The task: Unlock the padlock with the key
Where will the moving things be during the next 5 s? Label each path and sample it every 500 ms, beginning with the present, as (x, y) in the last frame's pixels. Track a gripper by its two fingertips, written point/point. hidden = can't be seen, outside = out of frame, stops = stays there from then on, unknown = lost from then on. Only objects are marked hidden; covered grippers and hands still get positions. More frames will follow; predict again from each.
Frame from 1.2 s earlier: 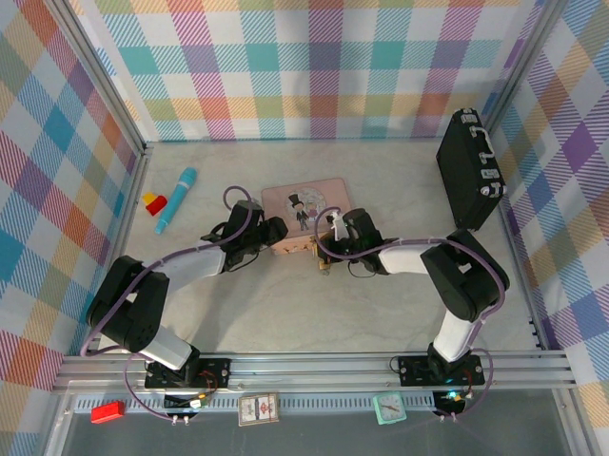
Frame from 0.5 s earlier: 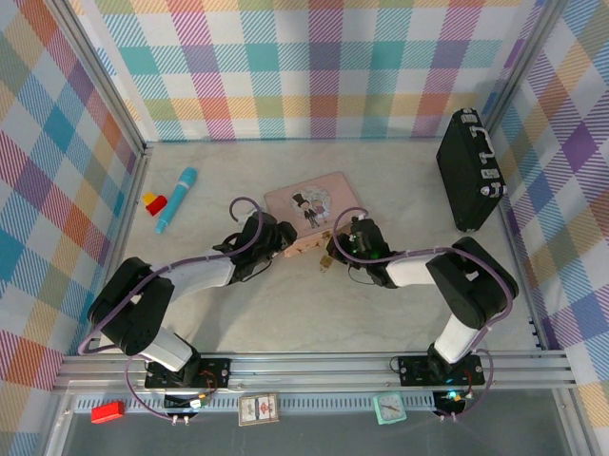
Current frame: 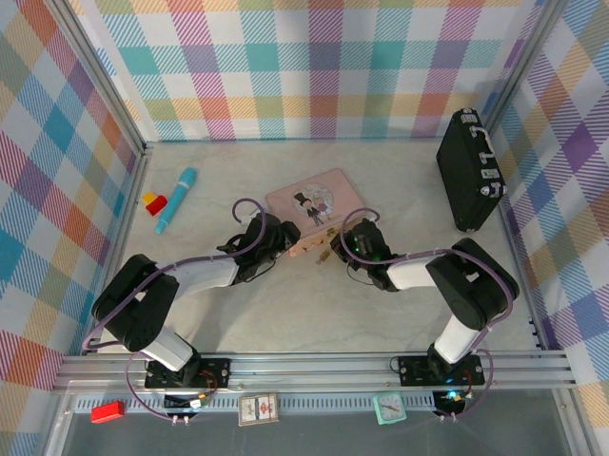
brass padlock with key: (325, 254) (328, 249) (341, 240) (366, 245) (376, 269) (370, 289) (364, 285) stops
robot's left gripper: (280, 241)/(294, 231) (281, 239)/(294, 229) (282, 236)/(296, 226) (270, 228)/(289, 221) (223, 246)/(247, 242) (211, 255)/(236, 252) (208, 254)/(234, 251) (202, 251)/(231, 247) (179, 226)/(215, 217) (190, 232)/(223, 229) (187, 228)/(219, 223)
robot's right gripper: (334, 240)/(335, 240) (340, 236)/(340, 237) (352, 231)/(352, 231) (375, 230)/(375, 230) (382, 254)/(383, 254) (369, 273)/(369, 273) (361, 270)/(366, 270) (364, 246)/(383, 245) (411, 212)/(448, 216) (413, 222)/(447, 226) (407, 220)/(439, 223)

